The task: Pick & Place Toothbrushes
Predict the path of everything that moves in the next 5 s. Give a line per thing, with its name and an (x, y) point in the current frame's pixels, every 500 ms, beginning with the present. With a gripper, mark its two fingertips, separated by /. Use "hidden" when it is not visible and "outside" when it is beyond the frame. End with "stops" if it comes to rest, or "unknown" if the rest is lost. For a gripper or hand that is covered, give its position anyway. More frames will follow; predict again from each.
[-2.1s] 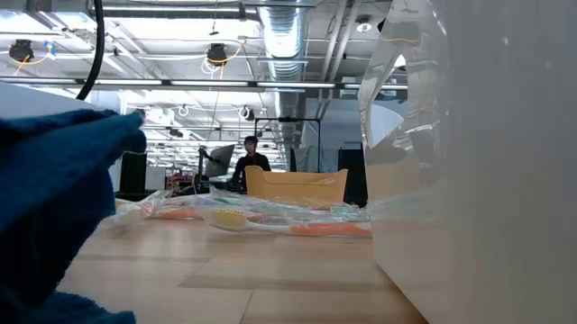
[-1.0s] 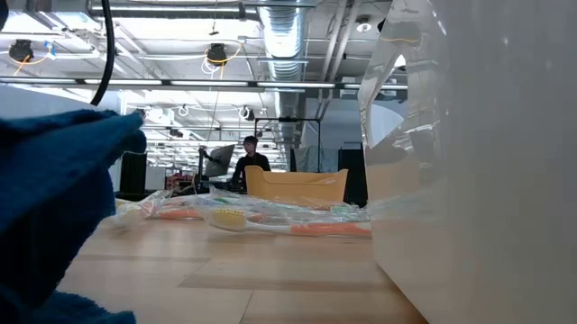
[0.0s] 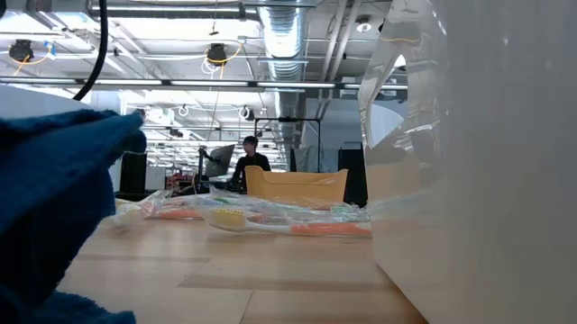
robot's left gripper: outside outside outside outside outside outside outside outside outside (225, 1)/(226, 1) (256, 39)/(256, 38)

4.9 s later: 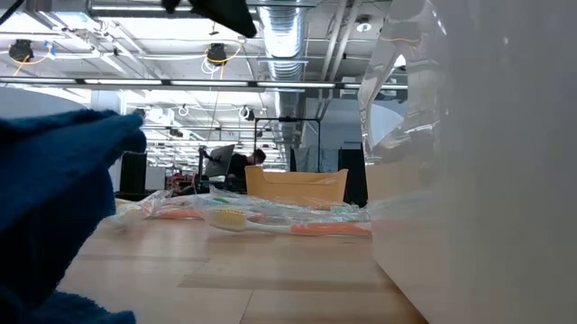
robot's left gripper: (253, 35)/(253, 35) (278, 60)/(278, 60) (291, 54)/(291, 54) (305, 82)/(305, 82) (313, 75)/(313, 75) (314, 74)/(314, 74) (316, 74)/(316, 74) stops
robot's right gripper: (381, 35)/(381, 35) (360, 37)/(360, 37) (351, 34)/(351, 34) (357, 70)/(357, 70) (353, 97)/(353, 97) (350, 87)/(350, 87) (345, 74)/(345, 74) (340, 62)/(340, 62) stops

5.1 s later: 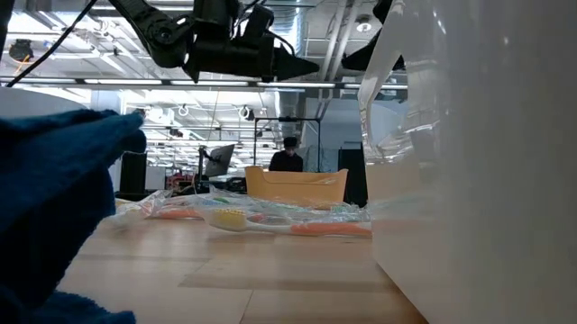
robot's left gripper: (318, 67)/(318, 67) outside outside outside outside outside outside outside stops
robot's right gripper: (341, 64)/(341, 64) (361, 94)/(361, 94) (380, 90)/(380, 90) (409, 112)/(409, 112) (432, 127)/(432, 127) (430, 130)/(437, 132) (428, 173)/(439, 166) (426, 183)/(436, 176) (439, 217)/(451, 211) (395, 190)/(413, 192) (378, 195)/(400, 198)

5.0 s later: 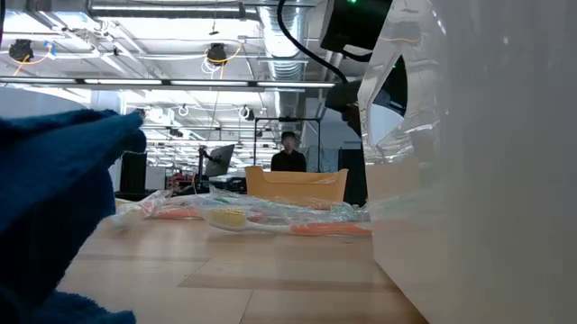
wrapped orange toothbrush with yellow bristles: (296, 225) (296, 225) (292, 230) (294, 246) (332, 274) stops
wrapped green and white toothbrush: (279, 208) (279, 208) (269, 211) (237, 222) (194, 240) stops
robot's right gripper: (378, 195)/(400, 198) (381, 206)/(403, 207) (387, 230)/(405, 228) (423, 219)/(425, 218) (482, 127)/(482, 127) outside outside outside outside outside outside

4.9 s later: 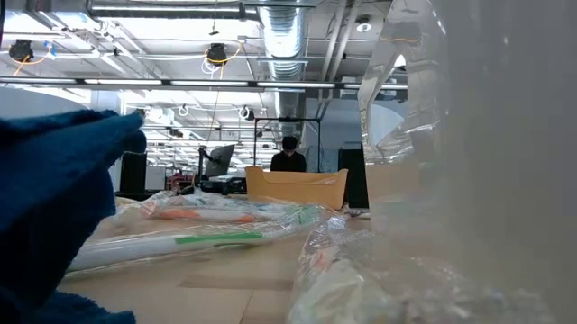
robot's right gripper: outside outside outside outside (557, 81)/(554, 83) (438, 26)/(438, 33) (427, 7)/(425, 16) (424, 11)/(421, 18) (413, 38)/(411, 42) (403, 48)/(401, 51) (395, 54)/(394, 57)

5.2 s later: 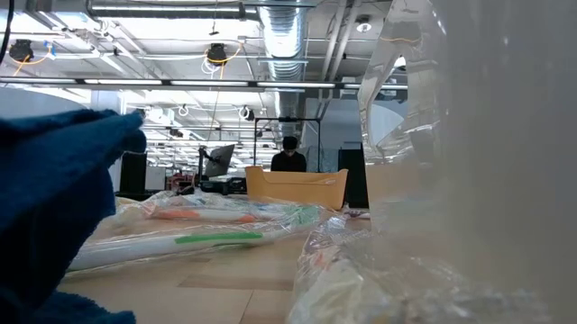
robot's right gripper: (389, 58)/(388, 60) (361, 100)/(361, 98) (346, 121)/(346, 119) (339, 136)/(339, 135) (325, 125)/(325, 126) (339, 133)/(338, 134) (395, 171)/(394, 173) (426, 193)/(423, 193) (426, 191)/(420, 193) (416, 190)/(412, 192) (422, 203)/(417, 203)

